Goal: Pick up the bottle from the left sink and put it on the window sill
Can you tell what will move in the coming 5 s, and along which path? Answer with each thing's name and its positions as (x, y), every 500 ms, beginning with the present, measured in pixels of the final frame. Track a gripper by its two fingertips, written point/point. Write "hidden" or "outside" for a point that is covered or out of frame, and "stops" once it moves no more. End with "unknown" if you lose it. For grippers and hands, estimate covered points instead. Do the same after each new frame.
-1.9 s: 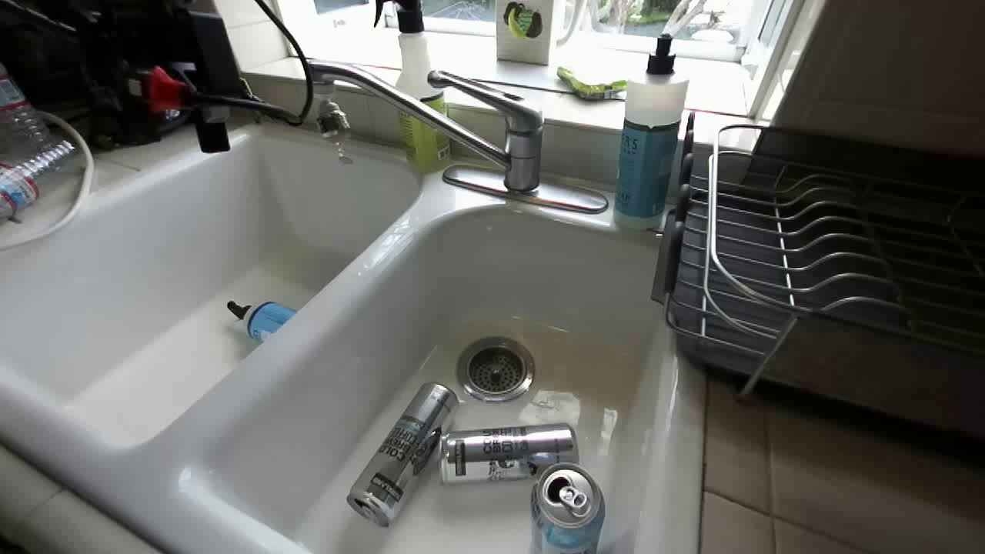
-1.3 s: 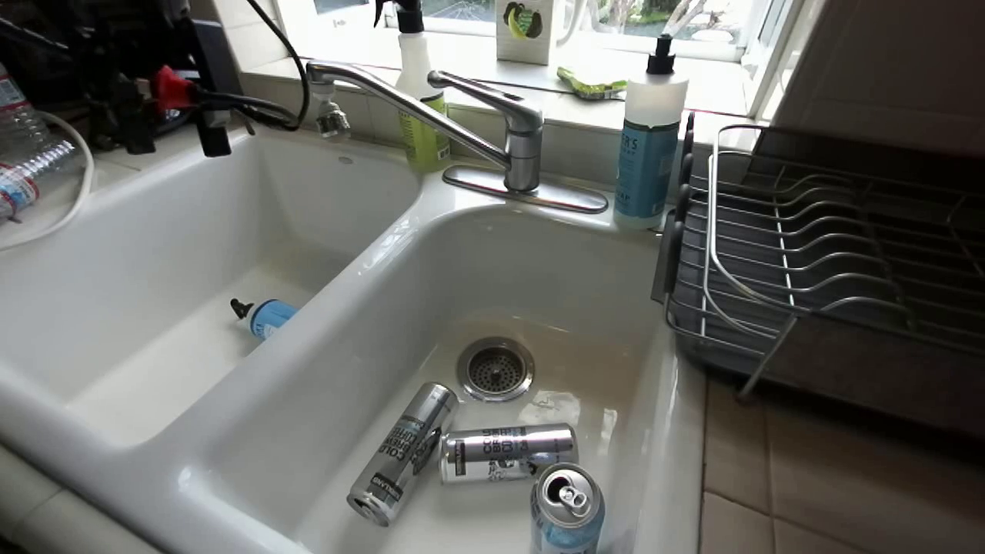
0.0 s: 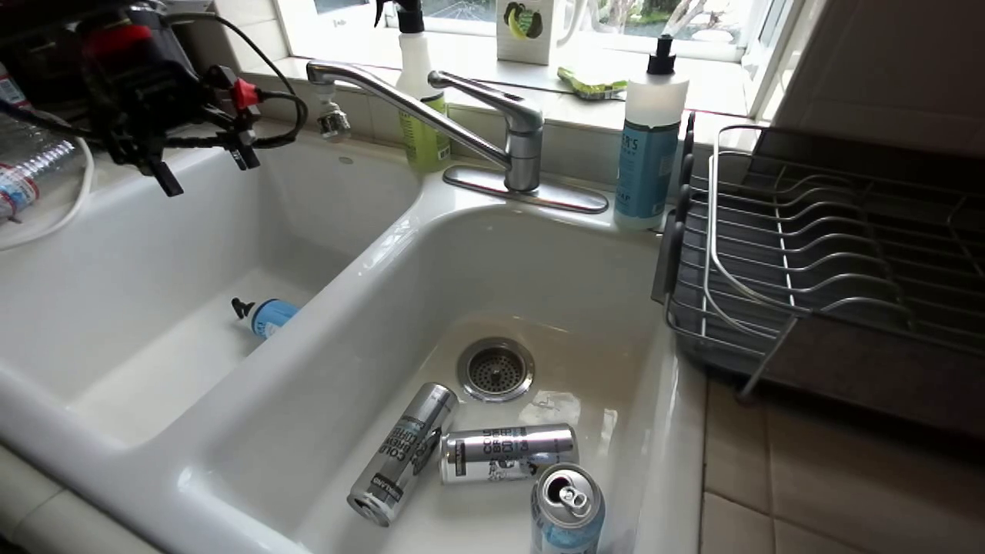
blue-labelled soap bottle with black pump: (279, 322) (279, 322) (279, 322) (279, 322) (279, 322) (279, 322) (281, 320) (283, 320) (279, 300) (273, 276) (250, 230)
gripper: (253, 170)/(181, 195) (282, 203)/(218, 230) (277, 250)/(217, 279) (268, 281)/(210, 310) (273, 295)/(220, 325) (294, 301)/(244, 329) (298, 308)/(262, 328) (298, 312)/(264, 332) (299, 308)/(266, 327) (294, 275)/(259, 293) (272, 225)/(233, 243)

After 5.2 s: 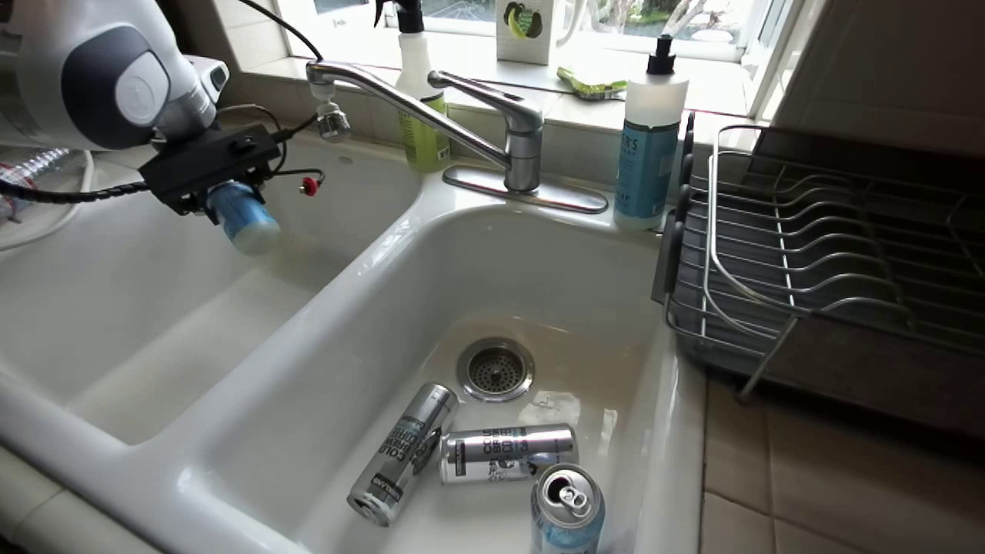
blue-labelled soap bottle with black pump: (237, 208) (210, 146) (211, 128) (223, 84) (236, 41) (255, 37) (275, 33) (290, 32) (298, 34) (304, 34) (310, 32)
gripper: (259, 202)/(219, 220) (233, 139)/(188, 150) (234, 131)/(188, 142) (241, 67)/(199, 81) (247, 8)/(207, 23) outside/(236, 10) (293, 9)/(254, 16) (301, 12)/(263, 19) (309, 15)/(272, 21) (309, 16)/(272, 22) (321, 21)/(285, 26)

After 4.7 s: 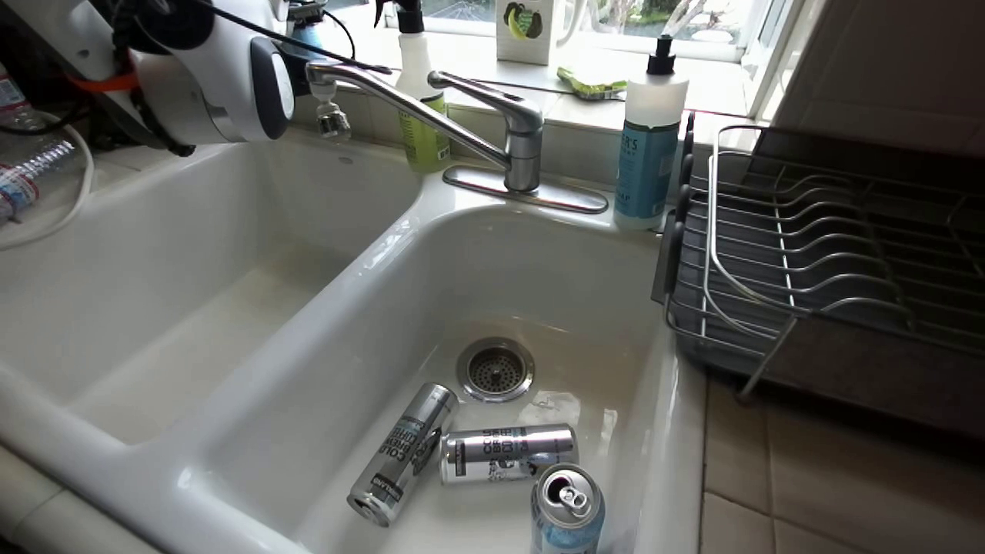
gripper: (312, 19)/(275, 25) (322, 19)/(285, 25) (327, 11)/(275, 16) (323, 12)/(271, 13) (315, 21)/(265, 26) (291, 28)/(242, 40) (251, 17)/(201, 39) (249, 19)/(203, 53) outside/(207, 42) outside/(206, 38) outside/(211, 32)

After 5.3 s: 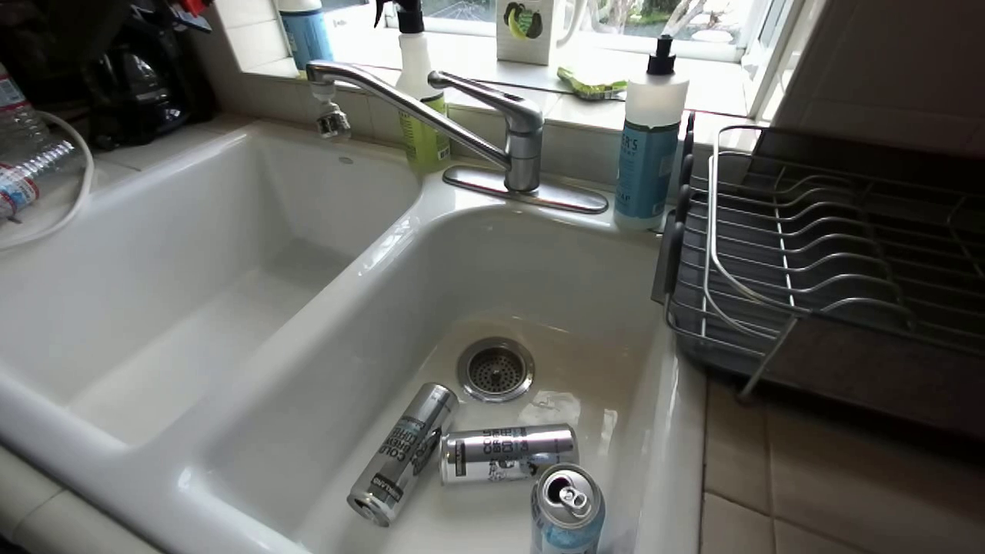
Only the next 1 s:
gripper: outside/(209, 25) outside/(210, 23) outside

